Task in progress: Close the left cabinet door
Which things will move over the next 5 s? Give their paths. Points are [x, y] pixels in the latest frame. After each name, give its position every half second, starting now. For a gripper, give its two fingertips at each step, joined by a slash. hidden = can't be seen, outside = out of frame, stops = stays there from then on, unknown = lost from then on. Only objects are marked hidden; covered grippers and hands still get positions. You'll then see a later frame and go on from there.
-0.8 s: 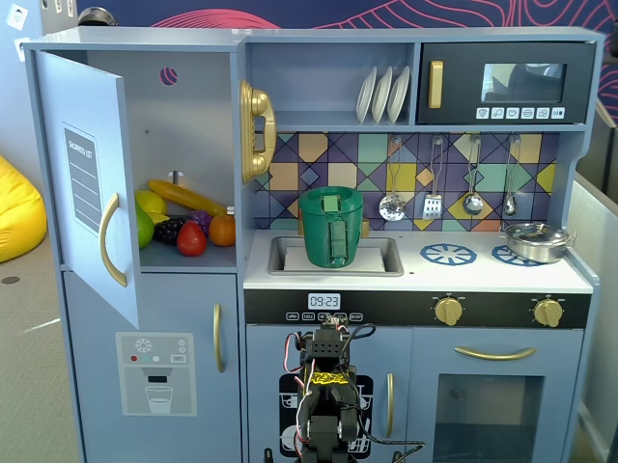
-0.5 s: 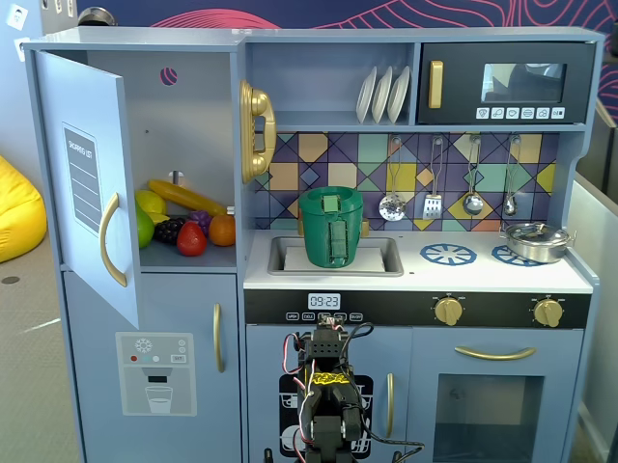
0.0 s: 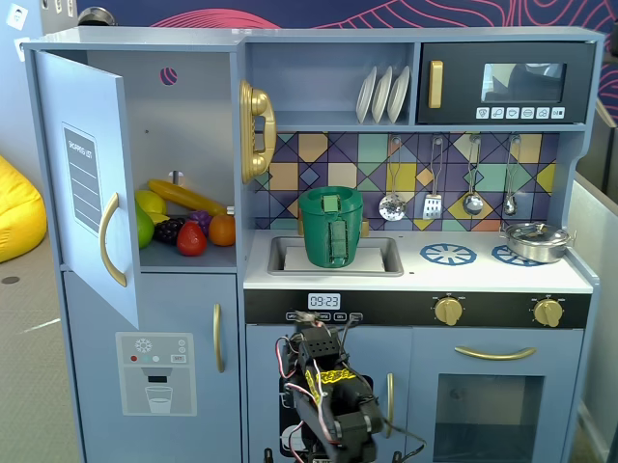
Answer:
blue cabinet door with shopping list: [89, 180] [89, 180] [89, 180] [89, 180] [89, 180] [90, 180] [126, 169] [138, 160] stops
gripper: [316, 420]/[315, 420] [231, 328]/[231, 328] [180, 263]/[180, 263] [121, 240]/[121, 240] [74, 244]/[74, 245] [79, 232]/[79, 233] [126, 215]/[126, 216] [181, 202]/[181, 203] [198, 204]/[198, 205] [223, 245]/[223, 245] [309, 315]/[308, 315]

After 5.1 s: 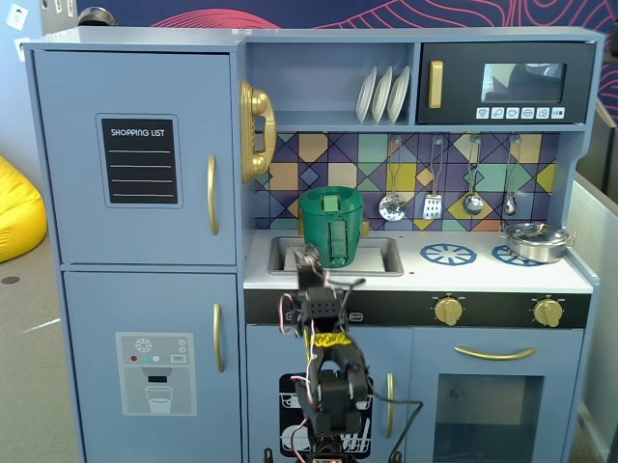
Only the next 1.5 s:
gripper: [321, 332]/[321, 332] [344, 414]/[344, 414] [343, 429]/[343, 429] [343, 429]/[341, 429]

